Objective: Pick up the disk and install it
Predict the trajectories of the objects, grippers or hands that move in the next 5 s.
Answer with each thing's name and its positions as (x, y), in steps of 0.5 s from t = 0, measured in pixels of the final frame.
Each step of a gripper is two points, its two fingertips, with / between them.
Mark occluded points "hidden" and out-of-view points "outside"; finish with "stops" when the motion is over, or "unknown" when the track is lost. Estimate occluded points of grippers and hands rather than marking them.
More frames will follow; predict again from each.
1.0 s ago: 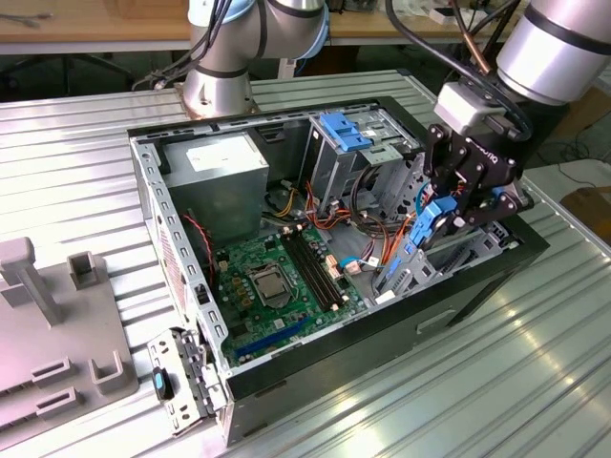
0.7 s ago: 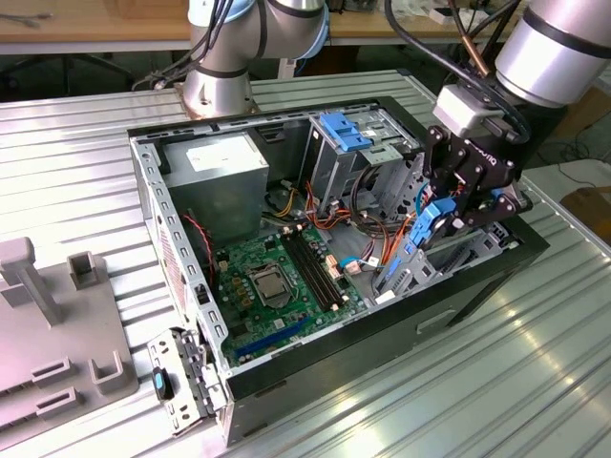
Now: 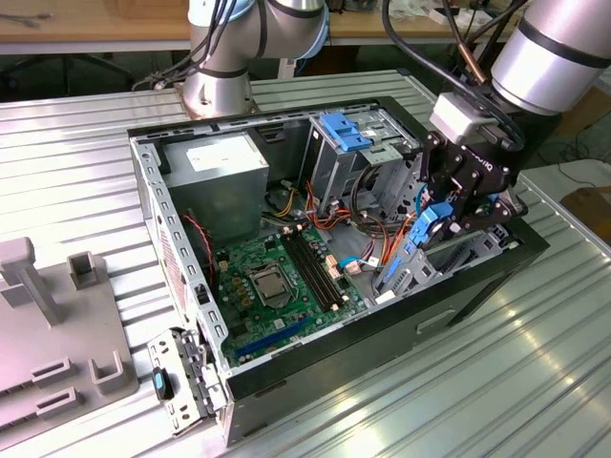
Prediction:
hard disk in blue caddy: (438, 232) (438, 233) (431, 244) (424, 255) stops
gripper: (428, 216)/(441, 232) (427, 217)/(441, 233) (427, 217)/(440, 234) (425, 215)/(443, 235) (426, 215)/(443, 235) (432, 224)/(435, 227) (434, 225)/(434, 225) (434, 225)/(434, 225) (435, 225)/(436, 225) (442, 222)/(442, 223) (447, 221)/(447, 221)

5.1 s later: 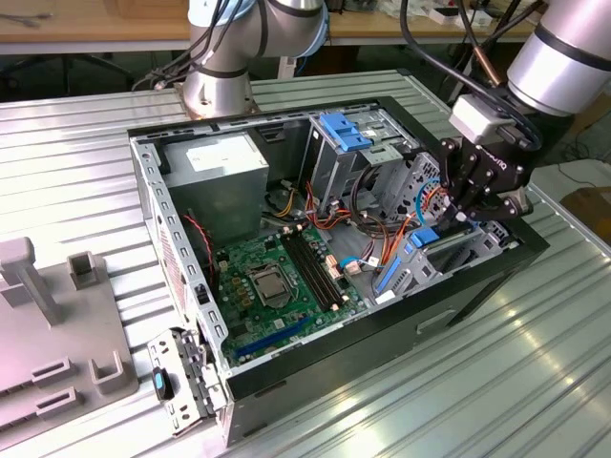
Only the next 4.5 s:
gripper: (448, 221)/(448, 221) (451, 219)/(451, 220) (455, 215)/(455, 216) (470, 210)/(470, 210) (479, 205)/(479, 205) (481, 202)/(482, 202) (482, 202)/(482, 202) (482, 198)/(482, 198) (482, 195)/(483, 195) (483, 192)/(483, 192)

